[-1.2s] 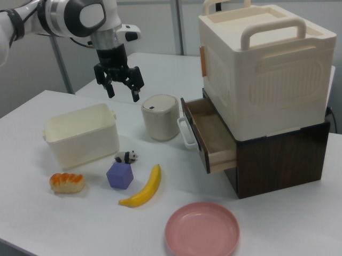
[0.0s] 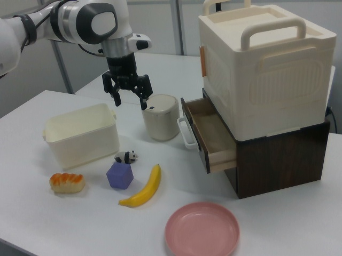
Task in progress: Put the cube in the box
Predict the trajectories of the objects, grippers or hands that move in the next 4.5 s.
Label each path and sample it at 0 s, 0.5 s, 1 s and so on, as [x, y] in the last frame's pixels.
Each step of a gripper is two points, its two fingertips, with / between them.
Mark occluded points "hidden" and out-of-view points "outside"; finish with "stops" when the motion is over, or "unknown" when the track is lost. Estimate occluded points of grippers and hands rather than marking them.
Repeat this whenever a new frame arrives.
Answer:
purple cube: [120, 175] [120, 175] [120, 175] [120, 175] [120, 175] [105, 154] [87, 126] [76, 110] [91, 134] [92, 137]
gripper: [144, 109]/[121, 106] [128, 113]/[101, 113] [116, 130]/[88, 129] [121, 152]/[96, 152] [130, 175]/[107, 175] [127, 167]/[113, 168] [108, 111]/[94, 111] [81, 109]/[65, 107] [99, 108]/[81, 106] [134, 109]/[115, 105]

